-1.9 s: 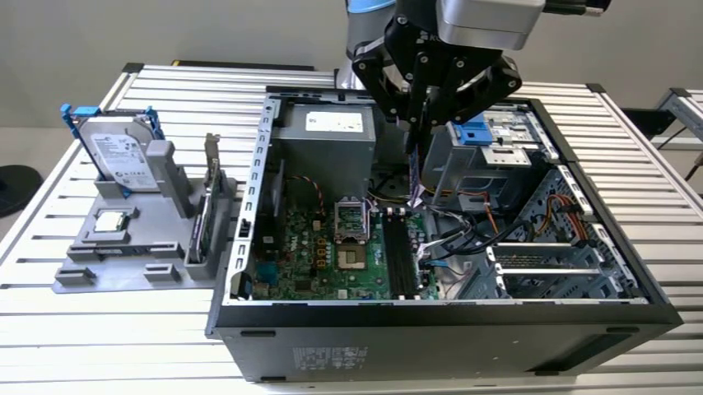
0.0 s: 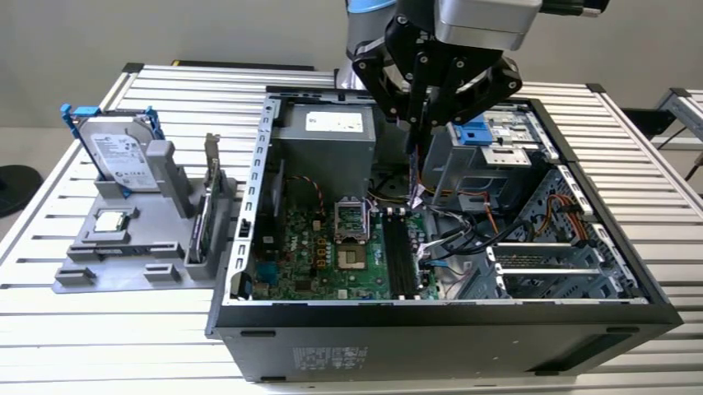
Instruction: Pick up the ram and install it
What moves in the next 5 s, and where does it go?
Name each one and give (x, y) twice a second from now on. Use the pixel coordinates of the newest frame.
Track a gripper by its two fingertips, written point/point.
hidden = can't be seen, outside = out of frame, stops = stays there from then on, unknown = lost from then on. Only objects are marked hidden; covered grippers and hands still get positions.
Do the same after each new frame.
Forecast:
blue RAM stick: (412, 157) (412, 157) (412, 158) (412, 158) (412, 158) (413, 159) (413, 159) (415, 160) (419, 161) (423, 163) (424, 165)

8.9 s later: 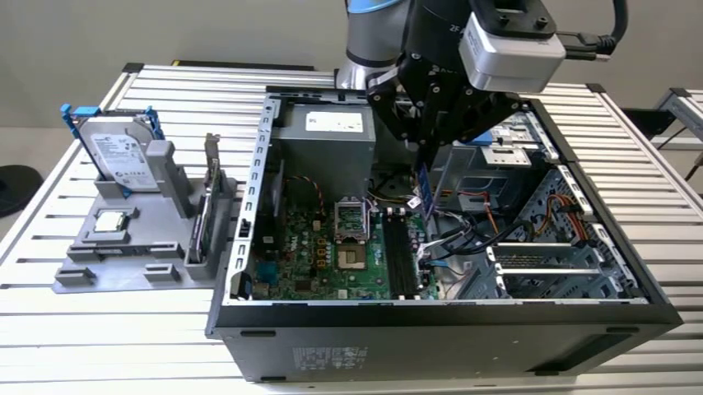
blue RAM stick: (423, 176) (423, 176) (423, 177) (423, 179) (423, 181) (424, 186) (425, 191) (426, 196) (427, 200) (427, 205) (427, 209)
gripper: (419, 165)/(419, 165) (419, 166)/(419, 166) (419, 167)/(419, 167) (419, 169)/(419, 169) (419, 172)/(419, 172) (421, 175)/(421, 175) (423, 178)/(423, 178) (424, 182)/(424, 182) (424, 187)/(424, 187) (423, 191)/(423, 191) (423, 195)/(423, 195)

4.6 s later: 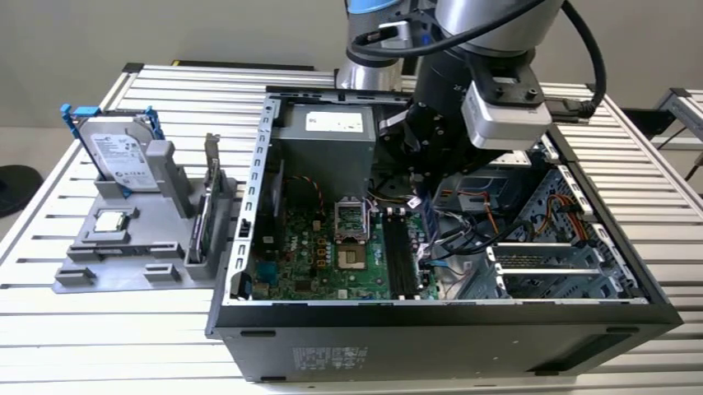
blue RAM stick: (427, 206) (426, 210) (425, 214) (424, 218) (424, 220) (423, 221) (423, 223) stops
gripper: (423, 192)/(423, 192) (422, 196)/(422, 196) (421, 200)/(421, 200) (421, 202)/(421, 202) (420, 204)/(420, 204) (420, 206)/(420, 206) stops

